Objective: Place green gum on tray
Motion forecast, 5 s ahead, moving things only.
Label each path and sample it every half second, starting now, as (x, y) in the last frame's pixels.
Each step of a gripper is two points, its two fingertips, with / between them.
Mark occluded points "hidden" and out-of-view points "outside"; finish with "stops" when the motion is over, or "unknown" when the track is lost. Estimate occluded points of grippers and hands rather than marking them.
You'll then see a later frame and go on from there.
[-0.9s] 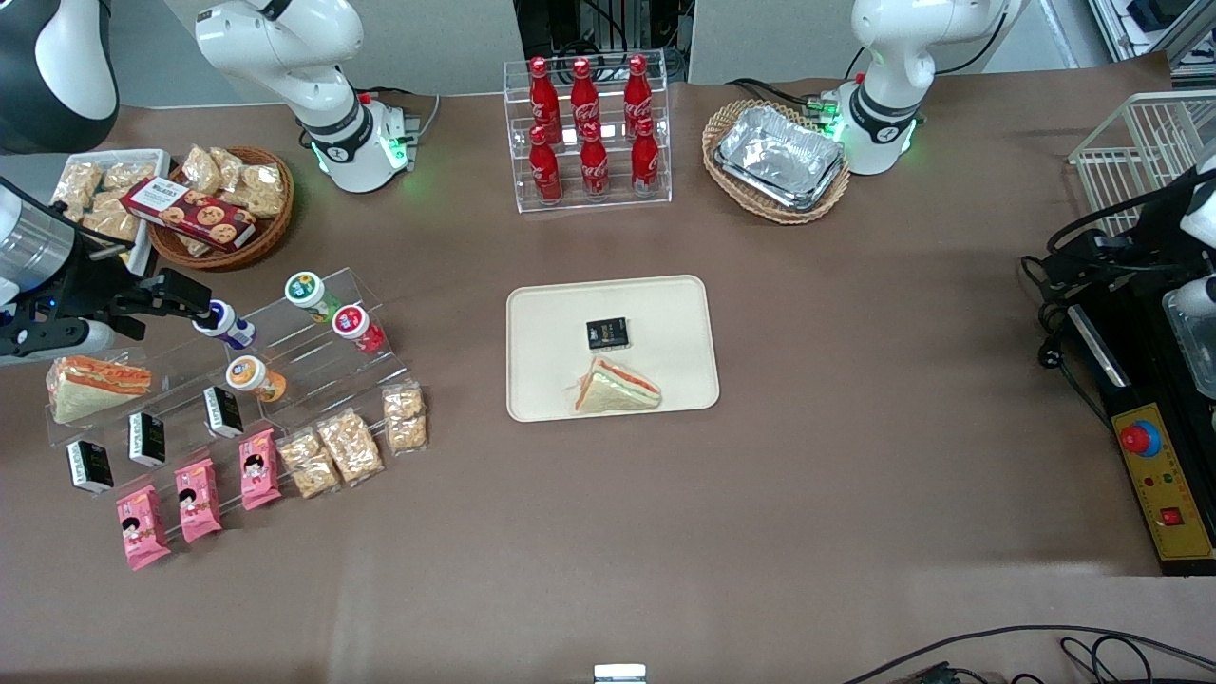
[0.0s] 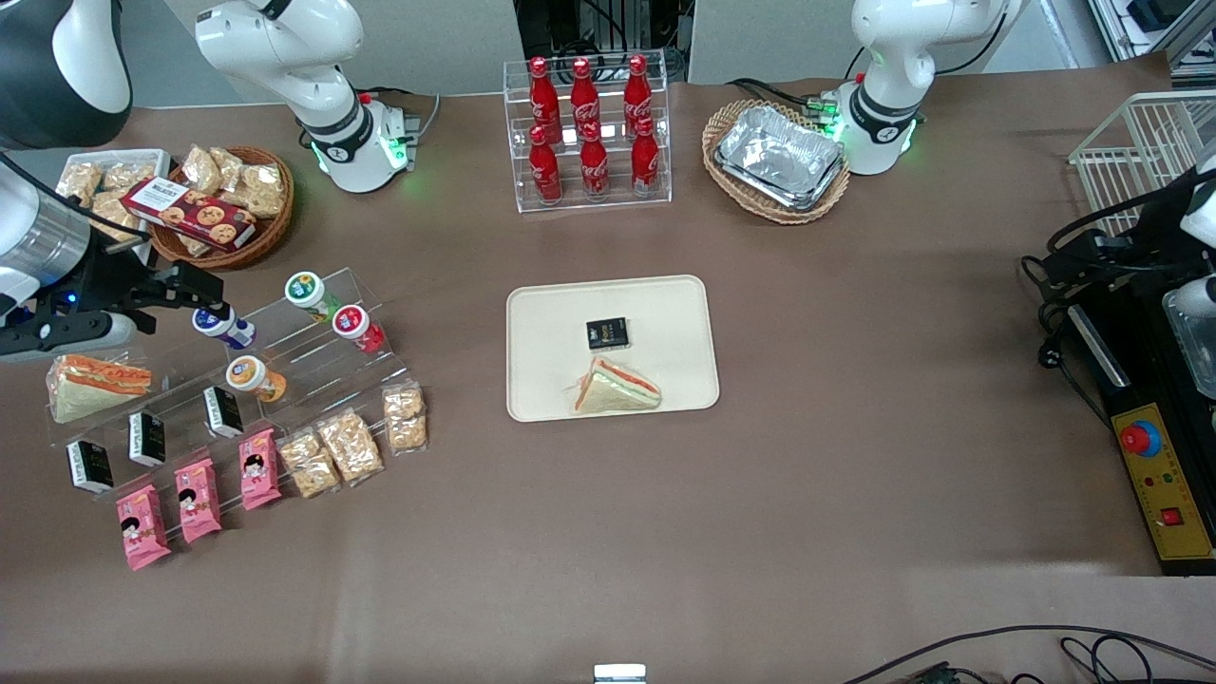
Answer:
green gum bottle with white lid: (310, 295) (310, 295) (310, 295) (310, 295) (310, 295) (310, 295) (310, 295) (310, 295) (300, 286) (288, 276) (277, 265)
gripper: (160, 325)/(227, 312) (169, 268)/(233, 253) (200, 219)/(261, 202) (205, 220)/(266, 203) (220, 238)/(280, 221) (246, 266)/(302, 251) (271, 289)/(323, 276) (279, 299)/(330, 287) (285, 300)/(326, 291) (290, 301)/(323, 294) (254, 270)/(290, 262)

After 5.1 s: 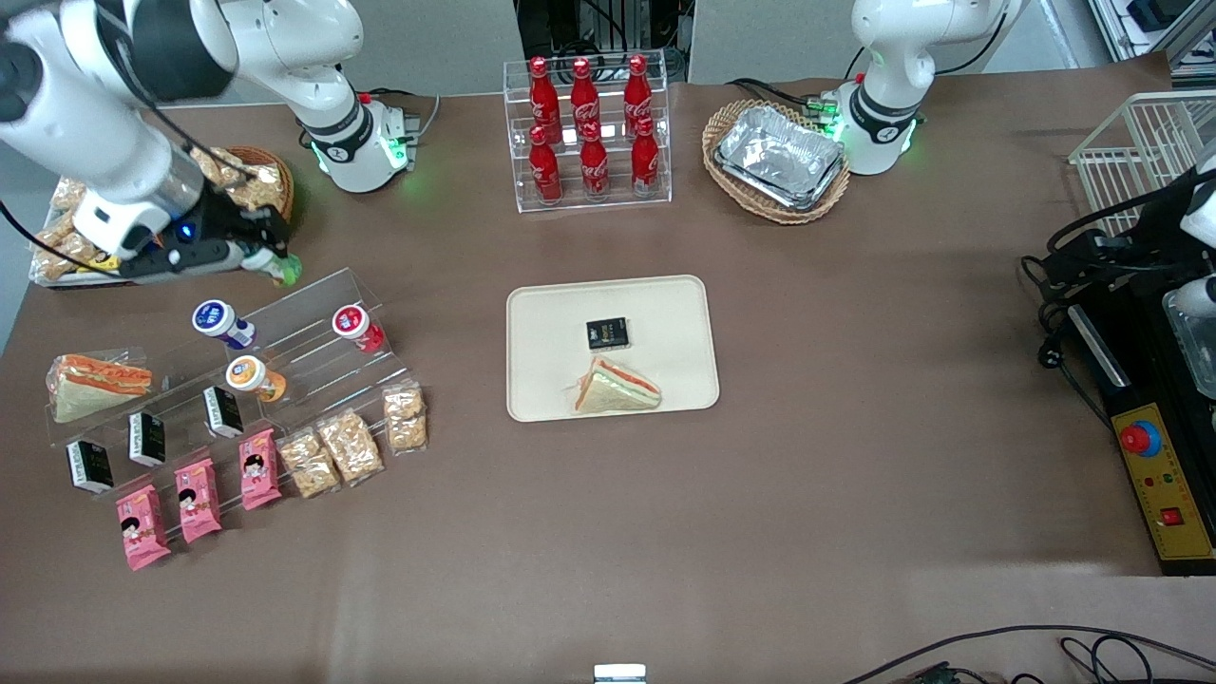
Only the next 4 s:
green gum bottle with white lid: (276, 264) (381, 217) (483, 234) (533, 273) (541, 292) stops
gripper: (248, 261)/(285, 254) (343, 196)/(383, 192) (465, 222)/(500, 222) (515, 265)/(545, 266) (531, 287)/(559, 289) (527, 292)/(558, 295) (517, 295)/(563, 301) (496, 301)/(549, 309) (411, 293)/(476, 295)

